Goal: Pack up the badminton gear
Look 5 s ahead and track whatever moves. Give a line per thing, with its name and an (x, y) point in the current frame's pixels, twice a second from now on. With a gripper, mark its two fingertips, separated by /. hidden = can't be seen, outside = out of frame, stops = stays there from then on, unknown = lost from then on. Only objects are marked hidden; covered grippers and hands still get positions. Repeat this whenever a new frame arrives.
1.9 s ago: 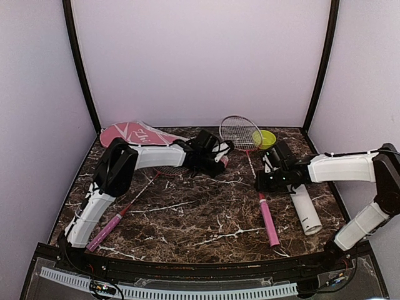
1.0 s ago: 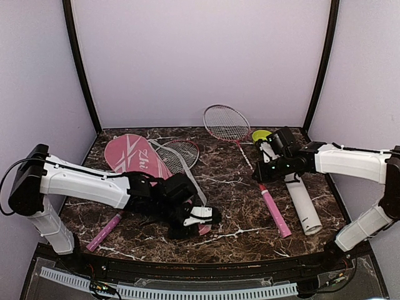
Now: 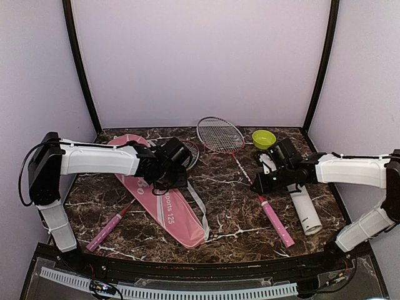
pink racket bag: (156, 187) (156, 187) (157, 189) (162, 194) (163, 187) (161, 184) (172, 186) (180, 184) (189, 177) (185, 186) (185, 186)
first pink-handled badminton racket: (248, 178) (245, 178) (245, 179) (244, 177) (246, 187) (250, 210) (244, 213) (225, 198) (207, 179) (205, 185) (205, 185)
robot's left gripper: (171, 183)/(184, 181) (162, 188)/(175, 186) (168, 189)/(168, 189) (174, 196)/(174, 196) (163, 181)/(163, 181) (158, 173)/(158, 173) (173, 172)/(173, 172) (191, 183)/(191, 183) (195, 185)/(195, 185) (193, 193)/(194, 193) (183, 191)/(197, 194)
robot's right gripper: (252, 188)/(252, 188) (248, 190)/(249, 190) (248, 191)/(249, 190) (249, 185)/(250, 185) (254, 199)/(255, 199) (264, 225)/(264, 225) (252, 228)/(253, 227) (225, 205)/(226, 205) (211, 187)/(212, 187) (206, 189)/(213, 188) (218, 191)/(231, 189)

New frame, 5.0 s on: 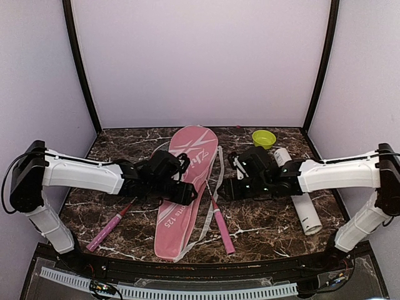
pink racket bag: (185, 186) (185, 186) (185, 186) (185, 186) (187, 184) (183, 184) (182, 182) (182, 180) (178, 180) (175, 181) (176, 182)
first pink-handled badminton racket: (205, 185) (205, 185) (205, 185) (204, 185) (200, 183) (194, 182) (191, 180) (190, 179) hidden hidden hidden
robot's left gripper: (182, 193)/(197, 196) (179, 228)/(196, 233) (175, 230)/(187, 234) (179, 234)/(181, 234) (194, 228)/(195, 228) (200, 227)/(200, 227) (200, 225)/(200, 225) (198, 224)/(198, 224) (198, 219)/(198, 219) (195, 221)/(195, 221) (188, 217)/(199, 217)
robot's right gripper: (219, 192)/(232, 190) (230, 228)/(241, 226) (224, 240)/(233, 238) (222, 241)/(228, 241) (219, 233)/(223, 234) (209, 228)/(213, 229) (206, 226)/(210, 227) (203, 224)/(207, 225) (199, 225)/(202, 226) (199, 216)/(207, 218) (205, 201)/(216, 201)

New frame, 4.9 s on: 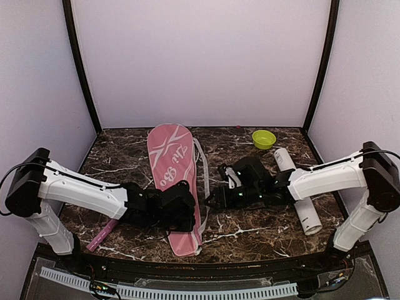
pink racket bag: (176, 182) (176, 182) (175, 183) (184, 182) (193, 180) (200, 180) (206, 179) (212, 178) stops
second pink-handled badminton racket: (141, 193) (141, 193) (141, 193) (141, 193) (141, 193) (141, 193) (141, 193) (141, 193) (141, 193) (142, 186) (164, 162)
robot's left gripper: (190, 222)/(194, 222) (179, 216)/(195, 215) (176, 219)/(192, 218) (174, 222)/(187, 221) (167, 220)/(178, 221) (163, 216)/(183, 220) (157, 187)/(175, 188) (127, 188)/(143, 187) (134, 197)/(143, 197) (136, 189)/(137, 189) (169, 165)/(169, 165)
robot's right gripper: (206, 202)/(217, 203) (197, 203)/(206, 202) (191, 203)/(196, 202) (197, 201)/(198, 201) (203, 203)/(204, 203) (207, 206)/(207, 206) (219, 200)/(219, 200) (223, 195)/(232, 195) (225, 186)/(238, 187) (230, 180)/(244, 182) (209, 183)/(223, 181)

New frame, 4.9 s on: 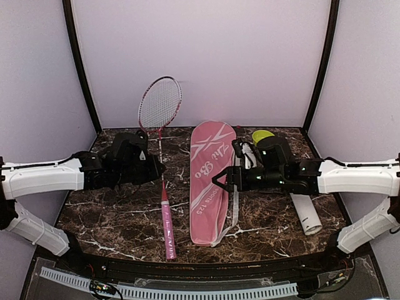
pink racket bag: (212, 178) (212, 178) (212, 178) (212, 178) (212, 178) (212, 178) (211, 177) (205, 175) (199, 173) (196, 171) (196, 170)
second pink-handled badminton racket: (162, 163) (178, 152) (184, 144) (206, 139) (259, 148) (262, 152) (262, 157) (264, 176) (264, 194) (260, 203) (259, 201)
robot's left gripper: (162, 168)/(163, 167) (187, 153)/(188, 153) (188, 149)/(188, 149) (191, 152)/(203, 147) (218, 194)/(235, 197) (214, 196)/(225, 200) (213, 199)/(222, 202) (208, 194)/(209, 194) (184, 175)/(184, 175) (184, 169)/(184, 169) (185, 168)/(185, 168)
robot's right gripper: (214, 180)/(228, 179) (201, 192)/(213, 185) (198, 200)/(203, 197) (215, 191)/(219, 190) (258, 190)/(262, 191) (261, 195)/(264, 196) (263, 198)/(266, 199) (270, 213)/(274, 215) (275, 230)/(278, 232) (276, 235)/(278, 239) (275, 225)/(276, 230)

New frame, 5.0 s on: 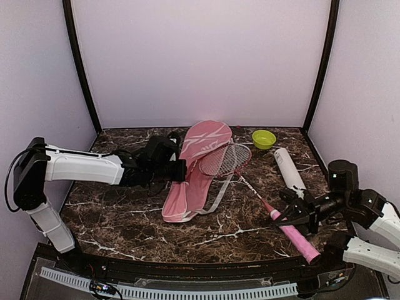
pink racket bag: (196, 170) (197, 169) (201, 168) (215, 175) (223, 175) (222, 171) (219, 169) (216, 168) (211, 168) (199, 188) (196, 191)
second pink-handled badminton racket: (259, 201) (258, 196) (256, 193) (248, 187) (236, 177) (227, 170) (222, 167) (218, 166) (213, 163) hidden hidden
robot's left gripper: (185, 168)/(185, 168) (188, 165)/(188, 165) (195, 162)/(195, 162) (212, 174)/(212, 174) (220, 178)/(220, 178) (221, 181)/(221, 181) (219, 180)/(219, 180) (217, 181)/(218, 181) (215, 183)/(215, 183) (193, 198)/(194, 198) (210, 198)/(222, 202)
robot's right gripper: (275, 224)/(276, 229) (274, 216)/(274, 222) (271, 212)/(271, 218) (257, 206)/(257, 212) (238, 197)/(239, 201) (225, 188)/(228, 192) (220, 190)/(223, 193) (220, 195)/(223, 197) (211, 197)/(214, 198) (221, 177)/(231, 180) (246, 187)/(258, 191)

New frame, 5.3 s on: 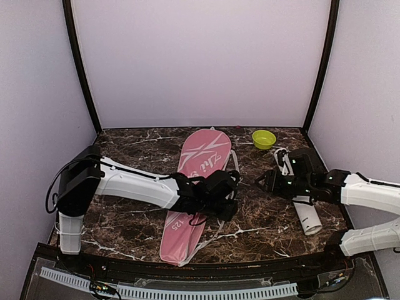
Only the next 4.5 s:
pink racket bag: (196, 191) (196, 191) (196, 191) (192, 195) (188, 198) (188, 198) (188, 198) (188, 198) (186, 200) (183, 205)
robot's left gripper: (225, 205)/(236, 210) (227, 211)/(233, 213) (229, 208)/(229, 208) (193, 187)/(193, 187) (167, 194)/(183, 195) (203, 189)/(219, 196) (200, 194)/(215, 201) (202, 198)/(208, 200) (203, 197)/(203, 197) (193, 200)/(193, 200)
robot's right gripper: (257, 181)/(269, 186) (263, 188)/(275, 193) (264, 186)/(275, 191) (264, 186)/(275, 191) (264, 185)/(275, 190) (264, 184)/(276, 190) (265, 186)/(277, 192) (265, 186)/(277, 191) (268, 175)/(280, 181) (258, 175)/(269, 180)

